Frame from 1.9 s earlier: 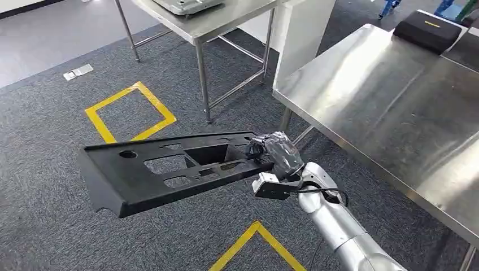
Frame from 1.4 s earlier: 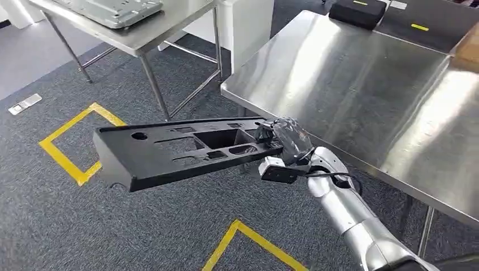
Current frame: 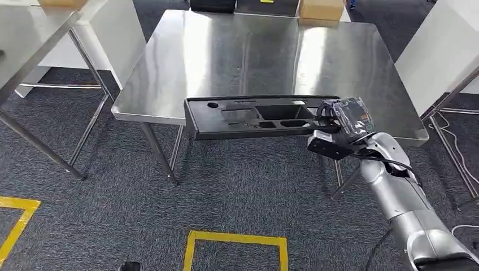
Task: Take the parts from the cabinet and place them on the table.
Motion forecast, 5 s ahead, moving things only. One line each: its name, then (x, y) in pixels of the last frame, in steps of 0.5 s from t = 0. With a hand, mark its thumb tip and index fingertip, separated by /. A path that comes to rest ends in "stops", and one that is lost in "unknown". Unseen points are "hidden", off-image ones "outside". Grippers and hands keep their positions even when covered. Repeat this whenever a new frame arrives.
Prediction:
black plastic console panel: (265, 118) (271, 103) (275, 101) (261, 102) (255, 103) (252, 104) (250, 108) (249, 105) (250, 105) (252, 106) (254, 107)
right robot hand: (316, 124)/(319, 115) (323, 115)/(325, 107) (325, 112)/(328, 104) (313, 110)/(317, 102) (308, 111)/(313, 102) (306, 111)/(310, 102) stops

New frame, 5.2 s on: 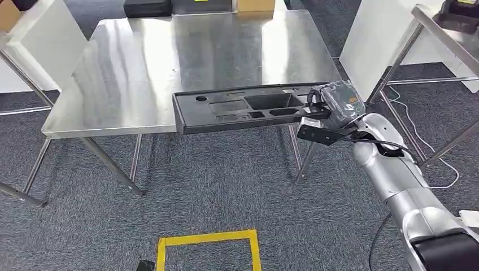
black plastic console panel: (254, 107) (252, 110) (247, 112) (241, 112) (241, 114) (242, 116) (243, 116) (244, 117) (239, 118) (251, 116) (269, 110)
right robot hand: (304, 112)/(309, 103) (301, 112)/(306, 103) (296, 112)/(301, 103) (291, 113)/(296, 103) (290, 114)/(295, 104) (290, 116)/(295, 106) (291, 117)/(296, 107) (292, 118)/(297, 108) (289, 118)/(294, 107) (297, 118)/(302, 107) (313, 116)/(318, 107)

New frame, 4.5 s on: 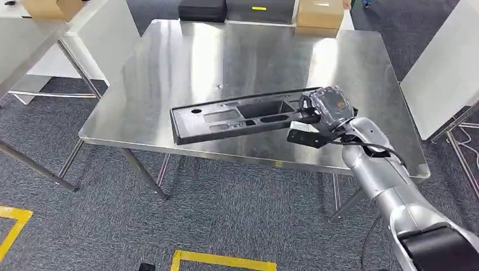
black plastic console panel: (251, 116) (269, 110) (281, 106) (282, 107) (285, 116) (315, 120) (392, 129) (420, 139) (408, 147) (410, 153) (410, 154)
right robot hand: (297, 118)/(302, 107) (313, 116)/(318, 107) (322, 115)/(327, 106) (322, 115)/(327, 106) (322, 117)/(325, 92) (358, 111)/(366, 71) outside outside outside (384, 102)/(391, 52) (417, 94)/(428, 42)

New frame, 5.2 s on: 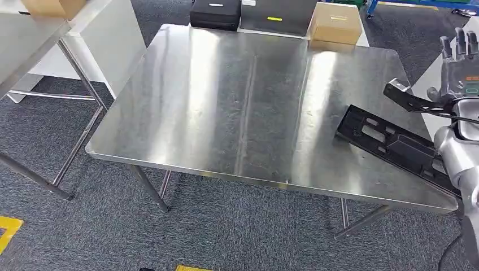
black plastic console panel: (410, 155) (415, 158) (414, 159) (411, 159) (411, 159) (411, 159) (412, 159) (403, 153) (332, 130) (249, 106) hidden
human hand on the left: outside outside outside outside outside outside (185, 44)/(189, 53) (180, 53)/(186, 62) (146, 62)/(154, 71) (121, 68)/(130, 76) outside
human hand on the right: outside outside outside outside outside outside (268, 71)/(284, 73) (304, 104)/(327, 100) (253, 109)/(270, 103) (184, 102)/(192, 98) outside

